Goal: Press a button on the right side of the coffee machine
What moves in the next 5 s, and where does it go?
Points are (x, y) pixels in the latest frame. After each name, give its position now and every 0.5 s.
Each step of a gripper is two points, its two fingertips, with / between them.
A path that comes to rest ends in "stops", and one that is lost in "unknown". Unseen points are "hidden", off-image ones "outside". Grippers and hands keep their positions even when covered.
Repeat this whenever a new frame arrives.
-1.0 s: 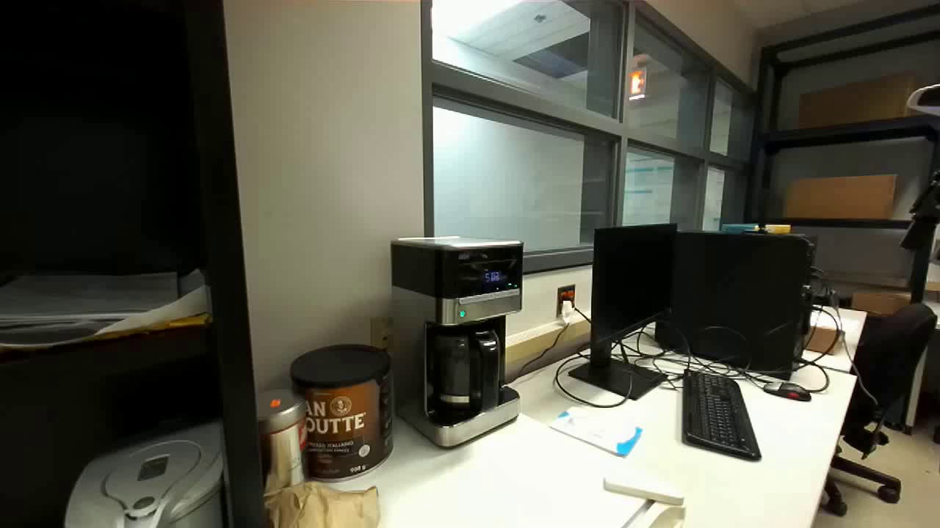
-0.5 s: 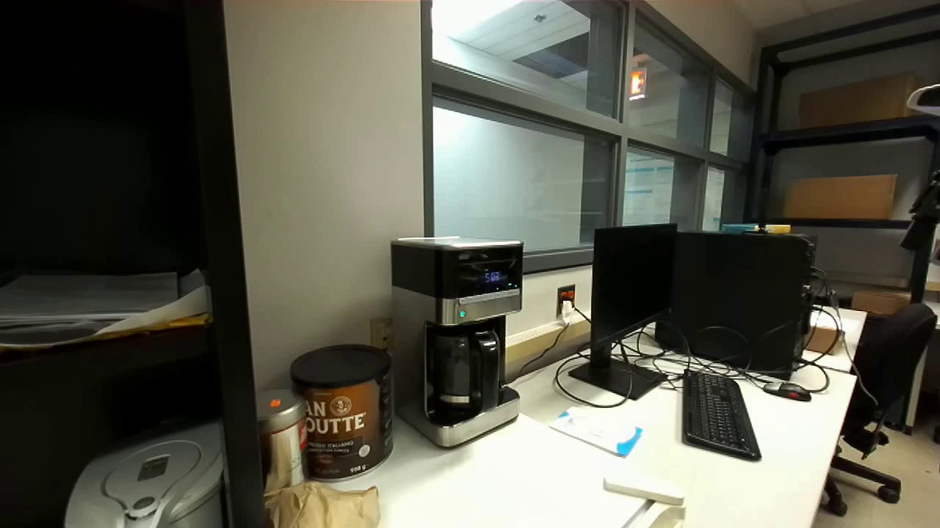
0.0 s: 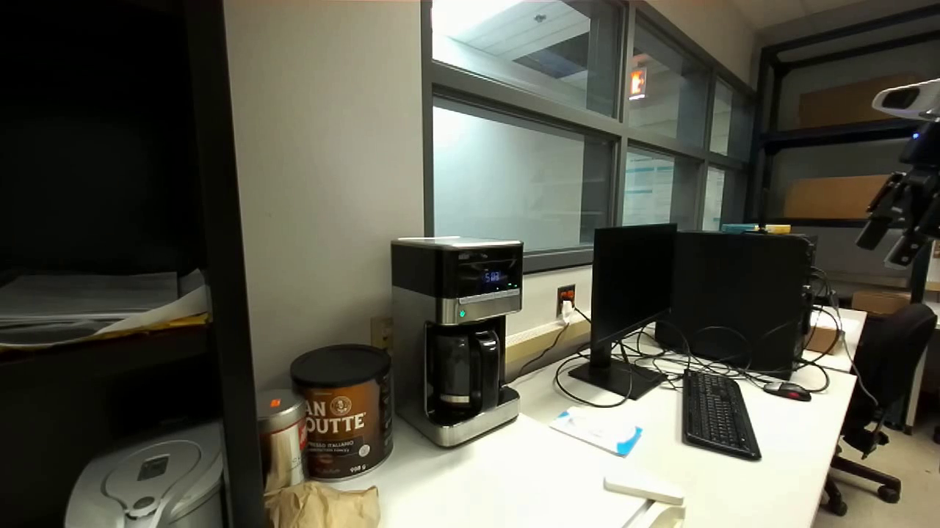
gripper: (869, 248)/(895, 267) (781, 249)/(799, 269) (705, 270)/(708, 276) (644, 285)/(644, 285) (595, 289)/(596, 289) (570, 291)/(570, 292) (557, 293)/(557, 293) (545, 295)/(545, 295) (534, 294)/(534, 295) (527, 291)/(527, 292) (521, 296)/(521, 297)

